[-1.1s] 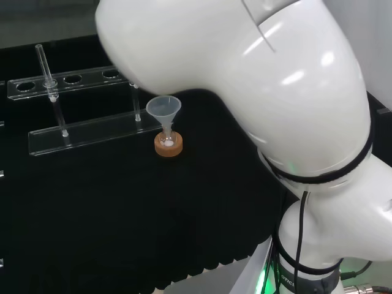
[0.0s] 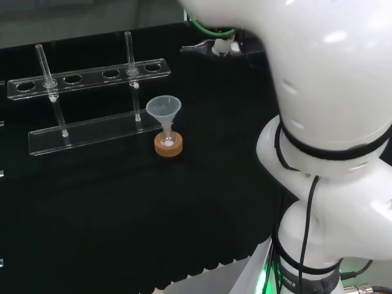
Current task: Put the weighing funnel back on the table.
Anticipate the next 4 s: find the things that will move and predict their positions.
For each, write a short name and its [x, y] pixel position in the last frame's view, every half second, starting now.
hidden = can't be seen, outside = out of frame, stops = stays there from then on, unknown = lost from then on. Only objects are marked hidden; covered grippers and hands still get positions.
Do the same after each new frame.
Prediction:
glass weighing funnel: [221, 48] [220, 50] [220, 52] [225, 62] [238, 85] [231, 100] [229, 103] [227, 107] [225, 110]
robot's hand: [219, 48] [227, 48] [222, 53] [220, 65] [237, 91] [232, 105] [231, 111] [228, 114] [227, 114]

